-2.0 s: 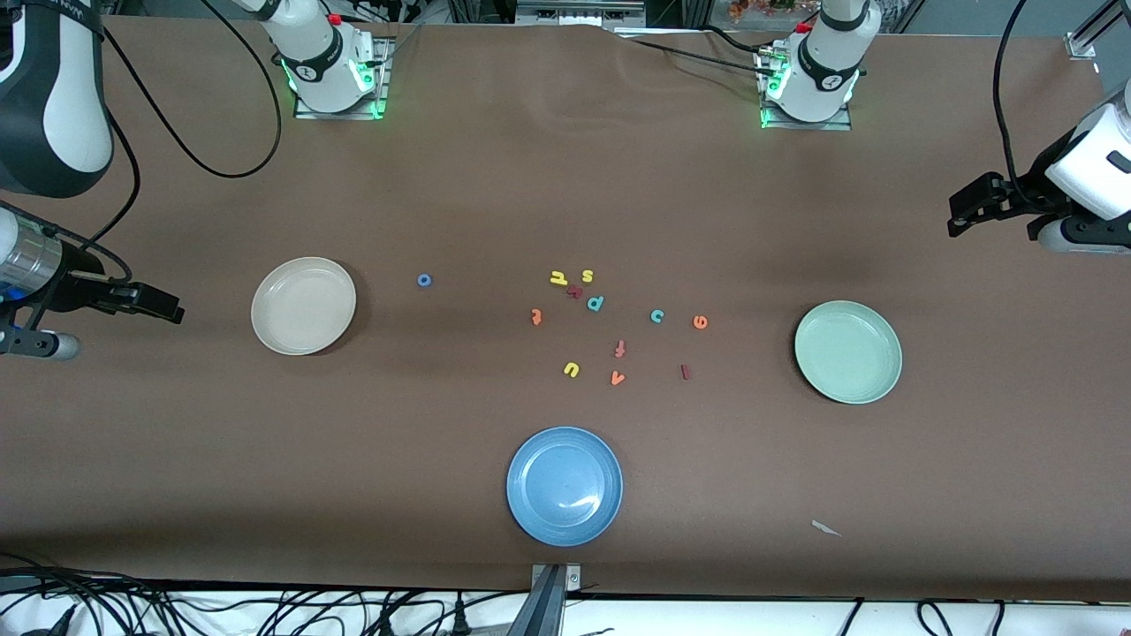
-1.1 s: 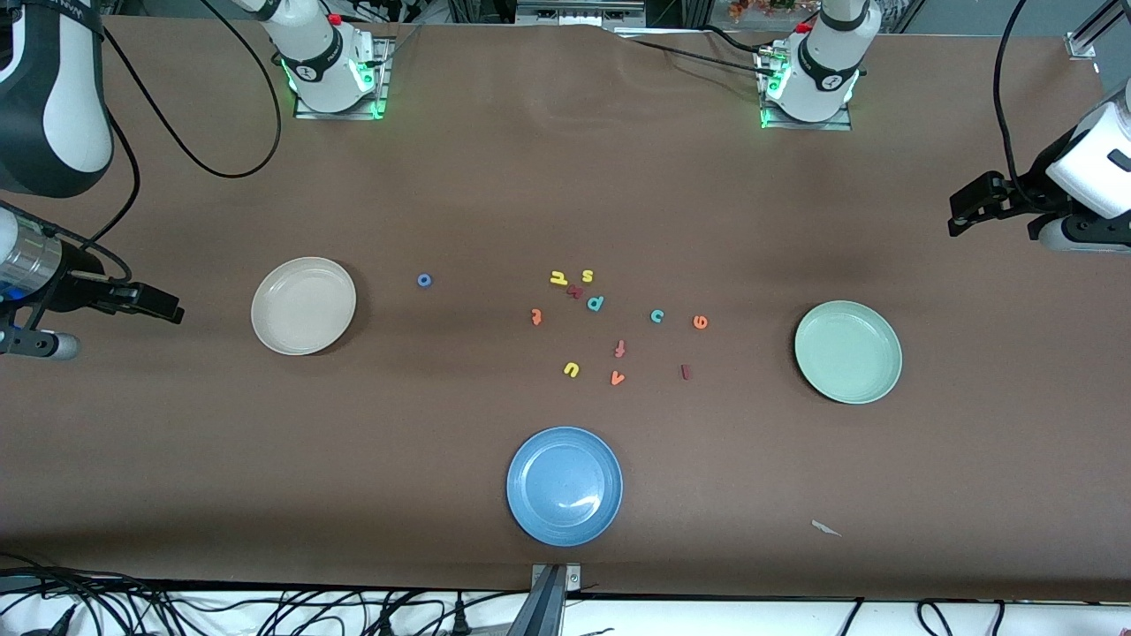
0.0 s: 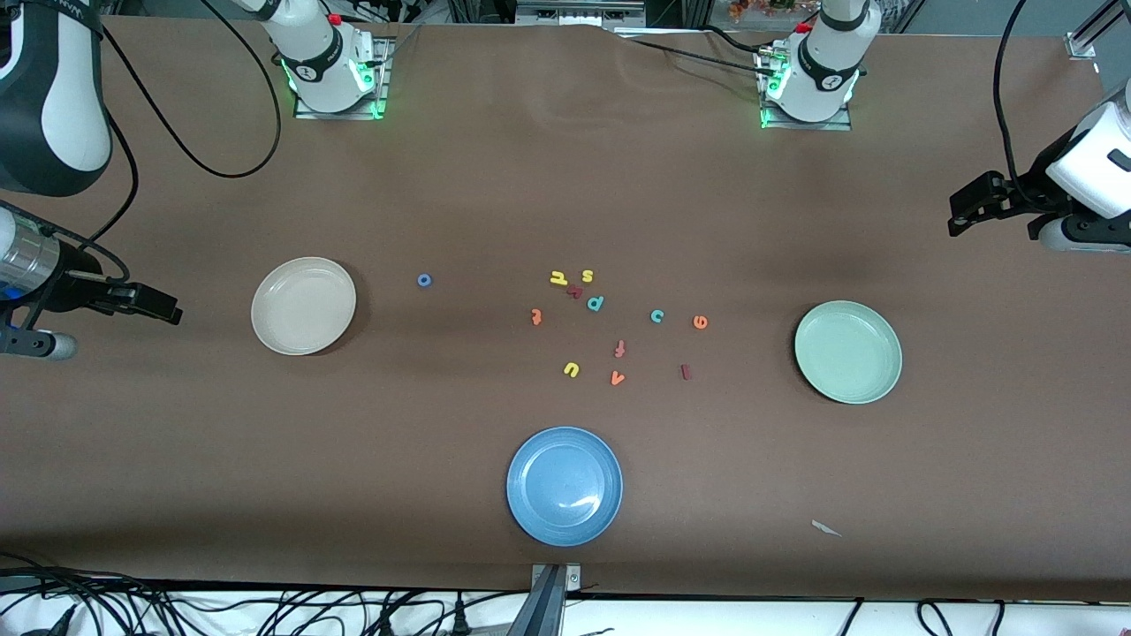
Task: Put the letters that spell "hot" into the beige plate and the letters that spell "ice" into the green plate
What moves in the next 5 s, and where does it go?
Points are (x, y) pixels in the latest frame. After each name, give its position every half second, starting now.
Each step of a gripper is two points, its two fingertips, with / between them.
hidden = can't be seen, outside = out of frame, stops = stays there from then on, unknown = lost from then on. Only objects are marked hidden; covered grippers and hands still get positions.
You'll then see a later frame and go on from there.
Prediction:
robot's left gripper: (953, 228)/(1026, 232) (953, 228)/(1026, 232) (953, 228)/(1026, 232) (953, 228)/(1026, 232) (953, 228)/(1026, 232) (953, 228)/(1026, 232) (953, 228)/(1026, 232) (953, 228)/(1026, 232) (953, 228)/(1026, 232) (953, 228)/(1026, 232) (913, 235)/(984, 241)
robot's right gripper: (118, 310)/(177, 319) (119, 310)/(177, 319) (132, 310)/(191, 320) (133, 310)/(192, 320) (133, 310)/(192, 320) (133, 310)/(192, 320) (133, 309)/(192, 320) (133, 309)/(191, 320) (134, 308)/(192, 319) (192, 299)/(249, 310) (309, 288)/(365, 296)

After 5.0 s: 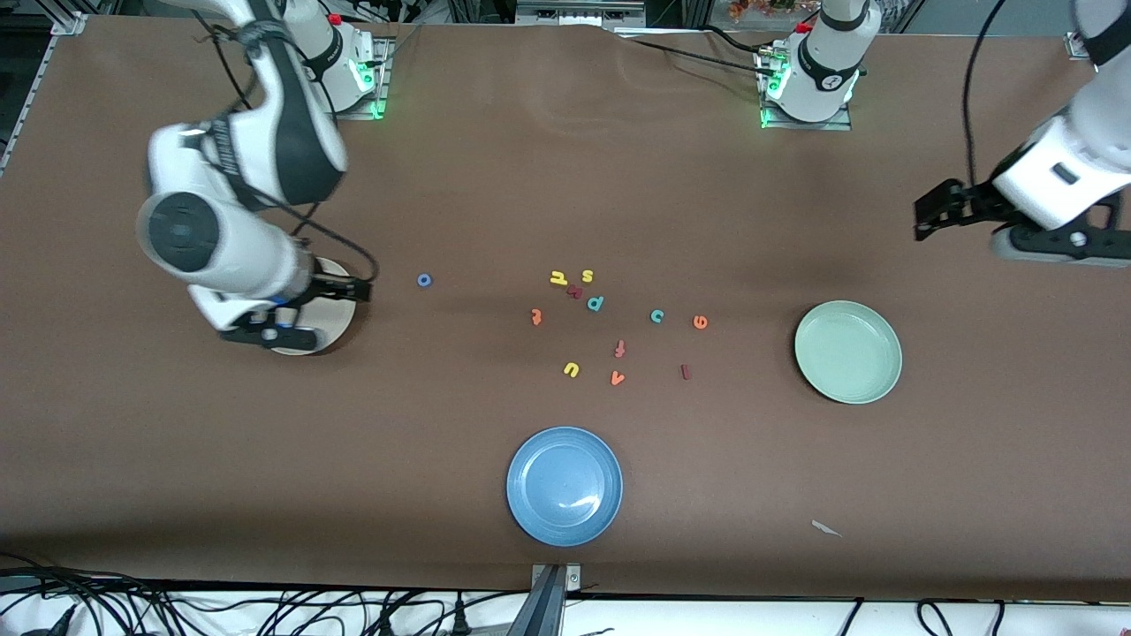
robot's left gripper: (919, 234)/(990, 239) (791, 277)/(853, 281) (712, 310)/(764, 312) (685, 318)/(733, 317) (680, 319)/(725, 320) (680, 315)/(718, 314) (684, 318)/(710, 317) (688, 319)/(705, 318) (690, 319)/(703, 319) (726, 333)/(741, 332) (804, 343)/(819, 344)
robot's right gripper: (302, 289)/(358, 297) (368, 281)/(414, 288) (391, 280)/(429, 285) (395, 279)/(433, 282) (401, 279)/(435, 283) (408, 281)/(435, 284) (415, 282)/(429, 283) (407, 280)/(421, 281) (324, 284)/(338, 286) (276, 296)/(290, 297) (259, 297)/(296, 299)

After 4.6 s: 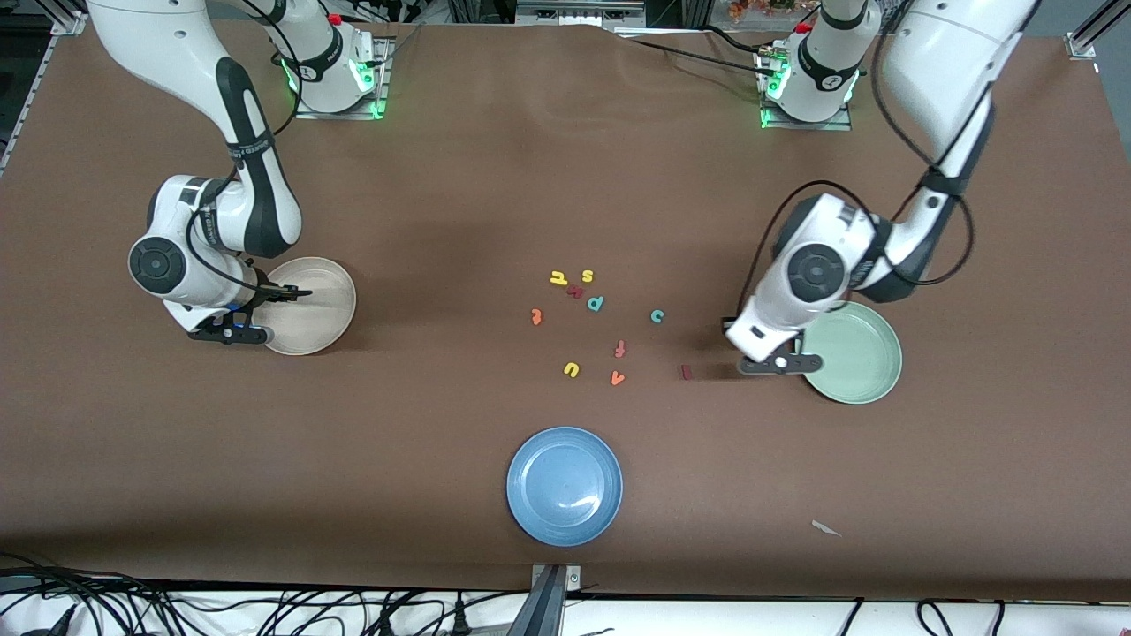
robot's left gripper: (741, 335)/(756, 335) (812, 343)/(827, 345) (804, 343)/(847, 349) (737, 350)/(786, 346) (679, 359)/(725, 349) (670, 365)/(707, 355) (668, 370)/(694, 363) (675, 369)/(686, 366) (679, 369)/(684, 368) (692, 375)/(697, 373) (757, 372)/(763, 371)
robot's right gripper: (273, 297)/(287, 298) (263, 296)/(306, 296) (371, 291)/(416, 272) (484, 283)/(520, 254) (545, 282)/(572, 248) (539, 290)/(562, 258) (545, 295)/(565, 262) (548, 300)/(565, 269) (550, 298)/(564, 273) (551, 299)/(564, 275) (560, 295)/(565, 286)

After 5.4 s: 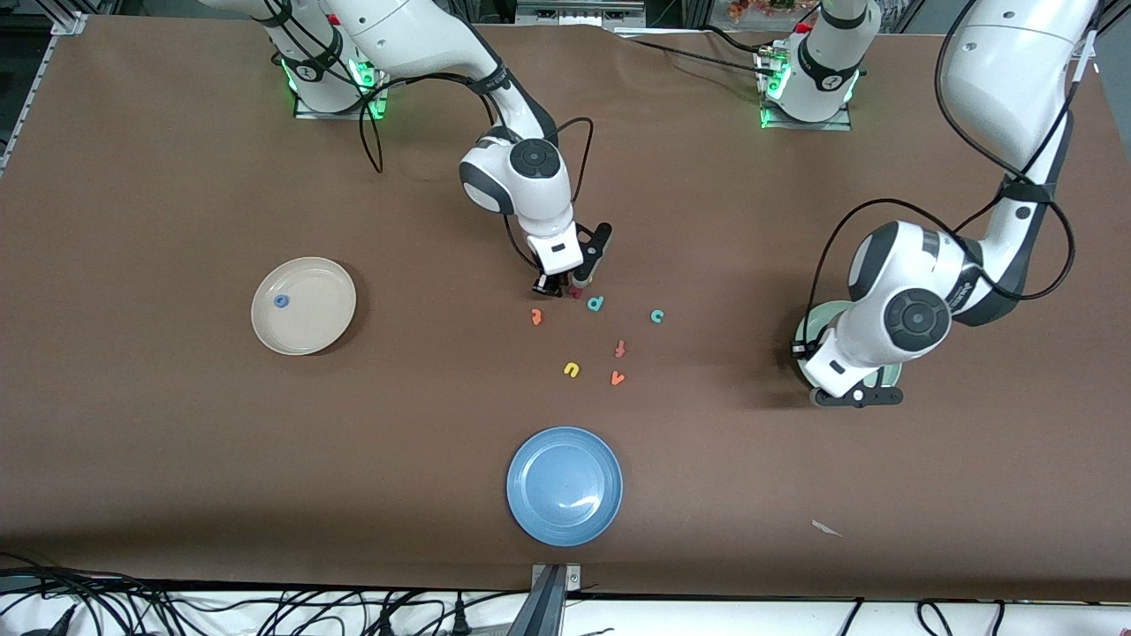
robot's left gripper: (810, 354)/(816, 354) (823, 347)/(829, 347) (820, 348)/(854, 352) (746, 337)/(794, 338) (670, 311)/(717, 308) (634, 308)/(678, 304) (635, 314)/(670, 310) (639, 315)/(666, 312) (643, 317)/(667, 314) stops
robot's right gripper: (558, 295)/(563, 286) (547, 295)/(553, 285) (445, 305)/(455, 297) (330, 319)/(343, 314) (302, 316)/(316, 310) (362, 307)/(394, 286) (433, 302)/(472, 271) (453, 281)/(503, 267) (505, 258)/(555, 251) (538, 254)/(585, 250) (557, 266)/(602, 263)

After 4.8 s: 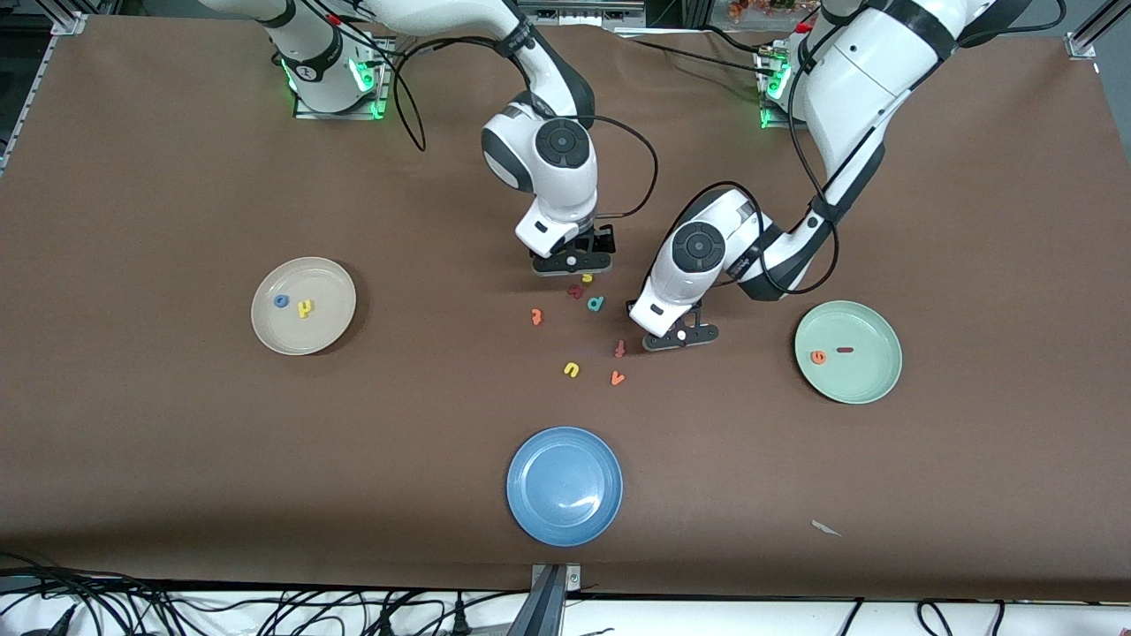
robot's left gripper: (647, 317)/(662, 315) (656, 325)/(669, 323) (690, 348)/(704, 347) (732, 367)/(746, 366) (802, 371)/(817, 372) (838, 358)/(853, 360) (855, 349)/(869, 350) (846, 344)/(876, 348) (842, 343)/(890, 349) stops

